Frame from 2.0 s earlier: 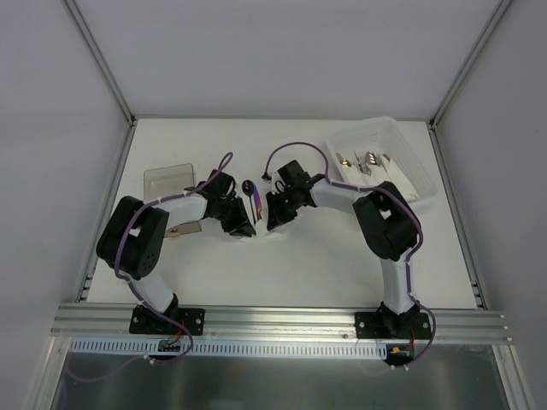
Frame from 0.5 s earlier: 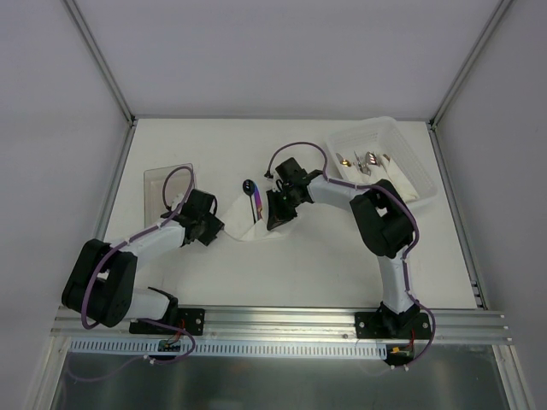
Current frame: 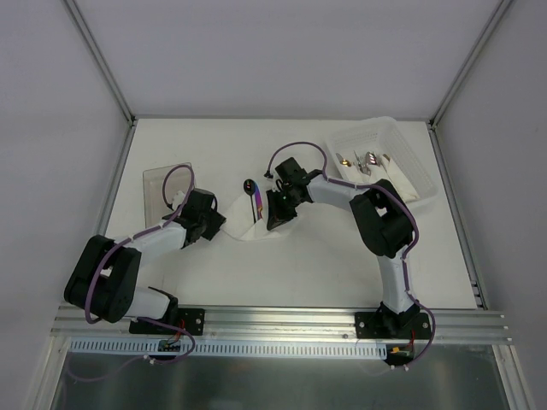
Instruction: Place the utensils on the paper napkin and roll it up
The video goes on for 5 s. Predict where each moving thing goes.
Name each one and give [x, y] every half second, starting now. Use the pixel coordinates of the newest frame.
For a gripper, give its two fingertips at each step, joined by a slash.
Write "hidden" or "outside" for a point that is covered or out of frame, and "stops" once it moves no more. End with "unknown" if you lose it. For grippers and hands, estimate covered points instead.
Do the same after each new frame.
white paper napkin: [259, 214] [259, 214] [262, 214] [268, 214] [270, 213] [271, 213] [271, 213] [272, 212] stops
robot's left gripper: [217, 228]/[223, 220] [219, 227]/[220, 225] [231, 213]/[231, 212] [260, 214]/[260, 214] [268, 217]/[268, 217] [269, 217]/[269, 216] [269, 217]/[270, 216] [274, 212]/[274, 211] [276, 215]/[277, 214] stops
robot's right gripper: [269, 228]/[269, 228] [269, 228]/[269, 228] [269, 228]/[269, 228] [269, 227]/[269, 227] [272, 225]/[272, 225] [285, 220]/[286, 220] stops

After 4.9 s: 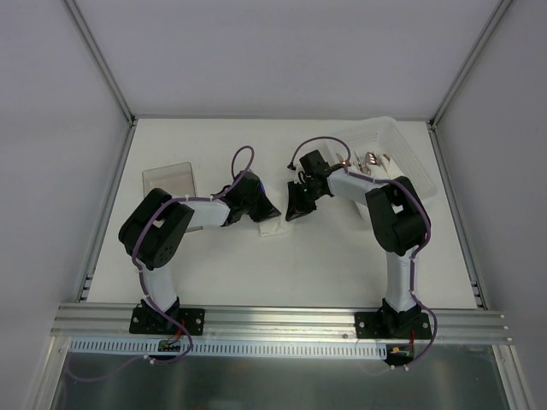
robot's left gripper: [279, 213]/[280, 213] [284, 213]/[285, 213] [285, 213]/[285, 213] [285, 213]/[285, 212] [273, 205]/[281, 200] [270, 205]/[272, 204] [274, 207]/[275, 206] [274, 208]/[275, 208] [272, 212]/[273, 211] [273, 212]/[273, 212] [267, 212]/[270, 210]
robot's right gripper: [287, 219]/[287, 219] [287, 220]/[288, 220] [278, 221]/[279, 221] [277, 224]/[278, 224] [278, 225]/[278, 225] [279, 225]/[279, 225] [279, 225]/[279, 225] [279, 219]/[280, 219] [275, 212]/[277, 213] [273, 219]/[274, 219] [273, 218]/[274, 219]

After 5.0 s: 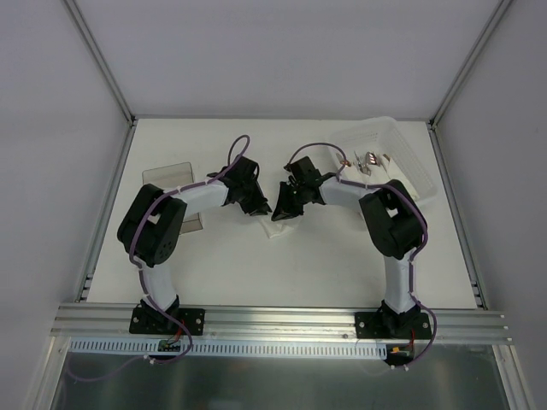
robot's right gripper: [273, 218]/[274, 219] [274, 218]/[274, 219] [273, 219]/[274, 219] [274, 217]/[277, 218] [297, 197]/[312, 200] [289, 201]/[304, 206] [280, 207]/[291, 215] [278, 211]/[287, 215] [282, 211]/[287, 212] stops

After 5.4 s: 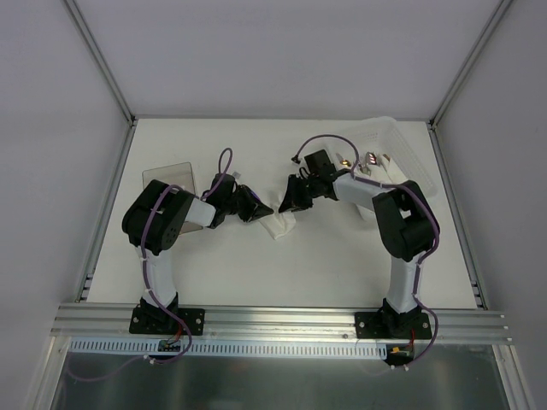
robot's left gripper: [270, 212]/[271, 211] [270, 212]/[270, 212] [270, 212]/[270, 212] [270, 212]/[270, 212] [270, 213]/[270, 212] [269, 213]/[270, 213] [269, 213]/[270, 213] [269, 213]/[270, 213] [269, 213]/[270, 213] [268, 214]/[269, 213] [258, 216]/[261, 213]
robot's right gripper: [279, 211]/[280, 211] [275, 220]/[276, 220] [272, 222]/[275, 222] [282, 208]/[288, 209] [279, 210]/[279, 210] [271, 220]/[271, 220] [275, 218]/[278, 219] [281, 211]/[282, 212] [272, 222]/[272, 222] [268, 228]/[268, 228] [270, 228]/[270, 228]

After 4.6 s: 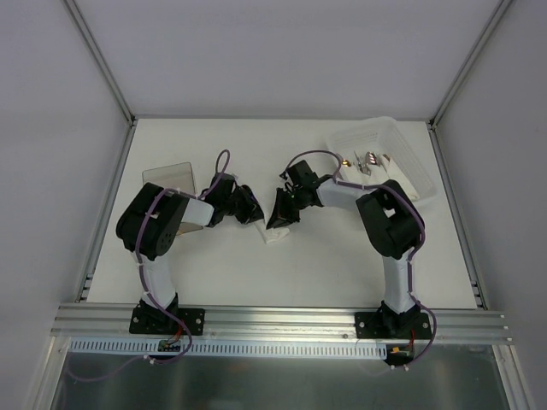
white paper napkin: [271, 219] [272, 219] [275, 217] [278, 216] [281, 215] [281, 215] [281, 214] [281, 213] [280, 213] [278, 213] [275, 215]
dark metallic spoon: [257, 213] [256, 214] [260, 211] [264, 210] stops
iridescent knife: [262, 214] [261, 215] [265, 213] [269, 212] [274, 210] [274, 210] [274, 210] [274, 210] [274, 210] stops
robot's left gripper: [268, 214]/[268, 213] [258, 216]/[260, 213] [257, 215]/[257, 214] [261, 205]/[262, 205] [267, 203]/[267, 203] [268, 201]/[268, 201] [268, 201]/[268, 200] [265, 202]/[265, 202] stops
robot's right gripper: [268, 228]/[268, 228] [270, 228]/[270, 228] [276, 225]/[276, 225] [281, 223]/[281, 223] [284, 223]/[284, 223] [284, 223]/[284, 223] [285, 223]/[285, 223] [284, 215]/[284, 215] [278, 220]/[278, 220] [275, 221]/[275, 221] [269, 225]/[269, 225]

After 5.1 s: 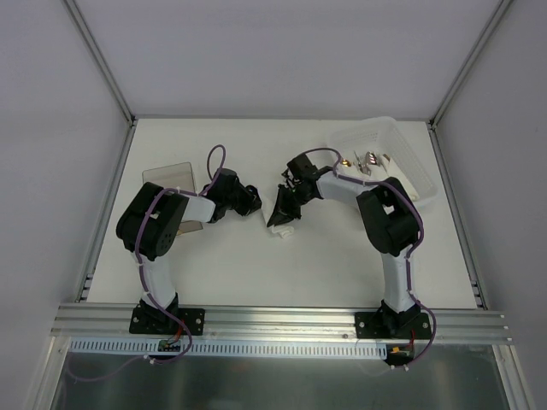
robot's left gripper: [263, 204]/[264, 203] [260, 205]/[261, 205] [249, 204]/[250, 204] [256, 199]/[257, 198] [259, 211]/[260, 210] [259, 212]/[260, 211] [261, 211]/[262, 211] [262, 211]/[262, 211] [261, 204]/[264, 201] [259, 224]/[261, 222] [252, 220]/[259, 214]
robot's right gripper: [268, 226]/[268, 226] [265, 230]/[265, 230] [264, 232]/[264, 232] [264, 232]/[264, 232] [262, 230]/[264, 232] [268, 217]/[274, 222] [279, 209]/[279, 209] [275, 234]/[275, 234] stops

